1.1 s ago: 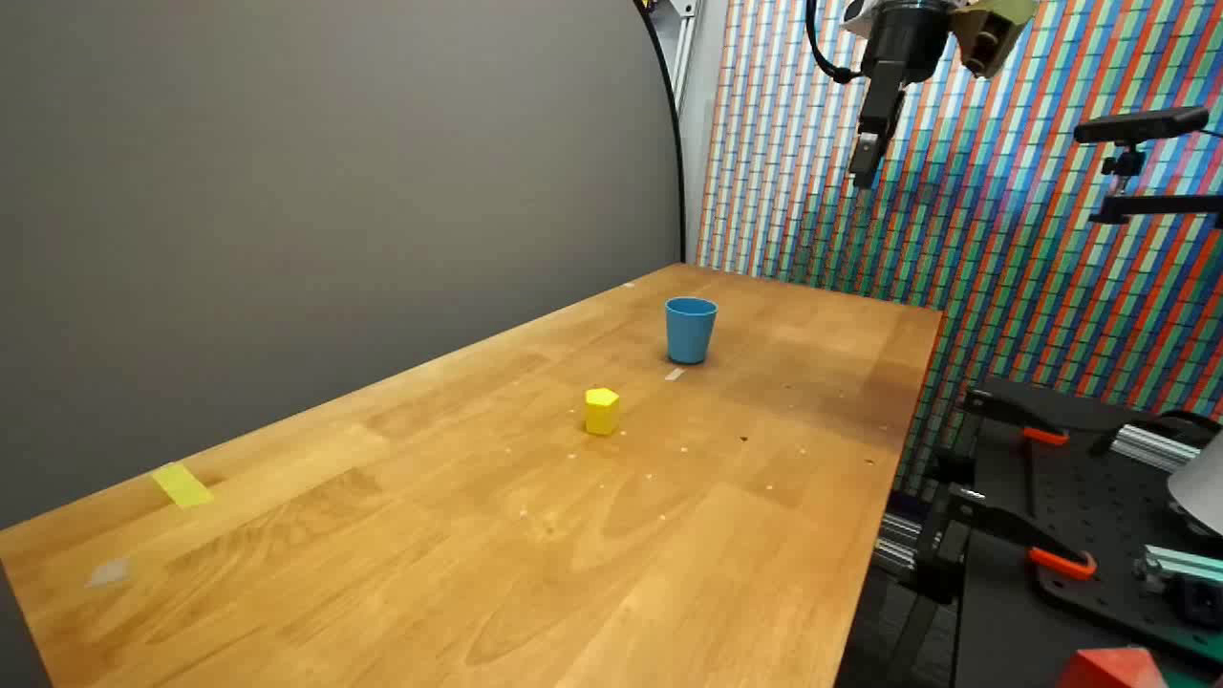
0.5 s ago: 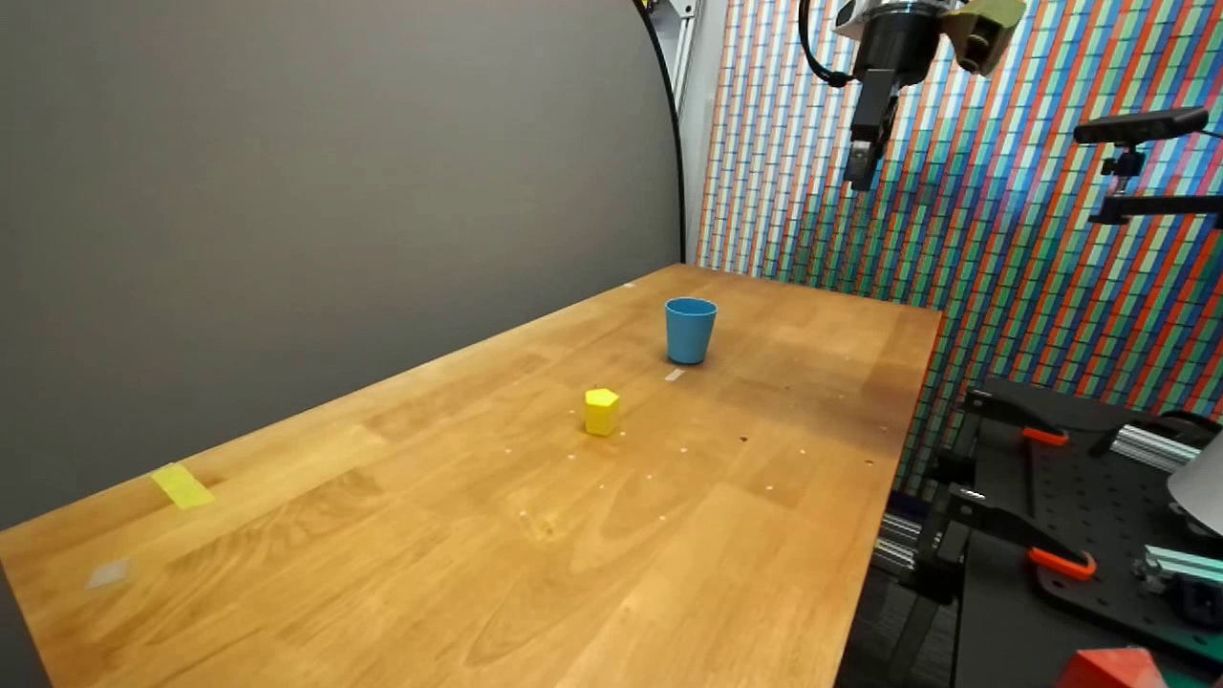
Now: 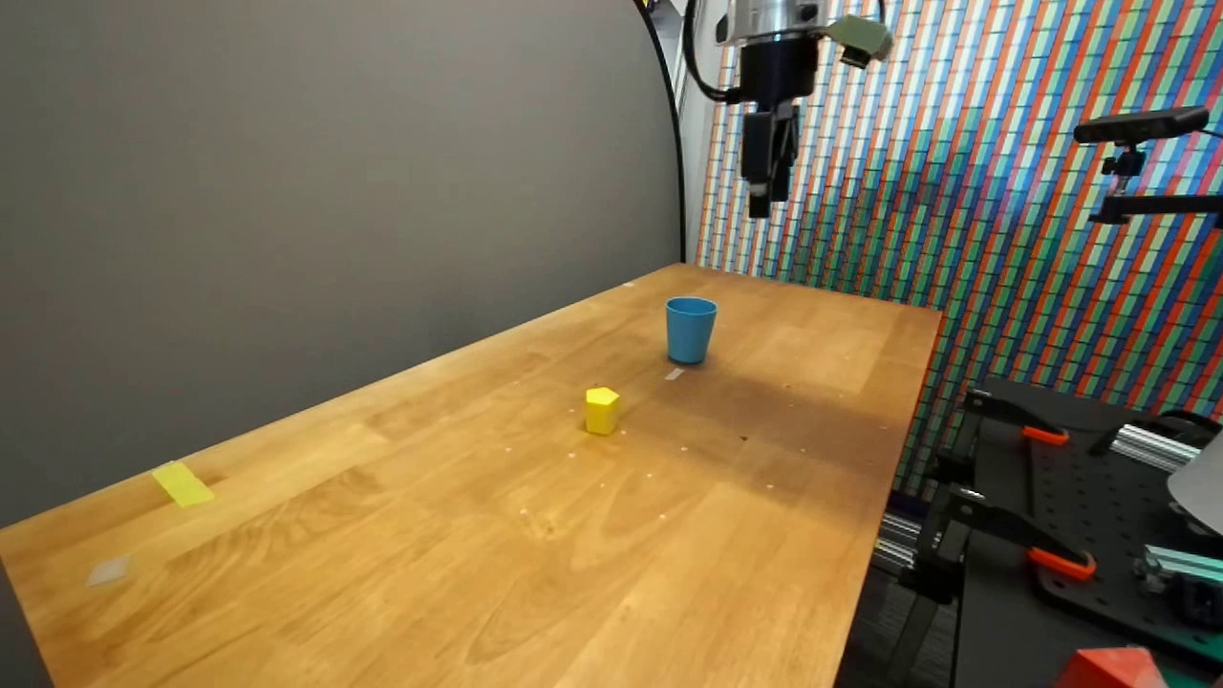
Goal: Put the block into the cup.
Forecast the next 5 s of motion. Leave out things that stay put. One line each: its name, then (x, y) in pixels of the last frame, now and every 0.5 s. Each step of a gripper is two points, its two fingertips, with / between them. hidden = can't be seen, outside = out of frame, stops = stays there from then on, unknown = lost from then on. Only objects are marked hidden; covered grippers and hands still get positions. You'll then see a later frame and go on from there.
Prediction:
yellow block: (602, 411) (602, 411) (602, 411) (602, 412) (602, 414) (610, 383) (642, 314) (692, 254) (701, 275) hidden hidden
gripper: (776, 203)/(759, 219) (694, 277)/(675, 300) (630, 335)/(611, 356) (605, 367)/(585, 390) (605, 403)/(585, 432) (616, 400)/(603, 416) (654, 291)/(634, 301) (707, 254)/(683, 261) (716, 280)/(693, 288) (715, 281)/(674, 292) (707, 218)/(660, 226)

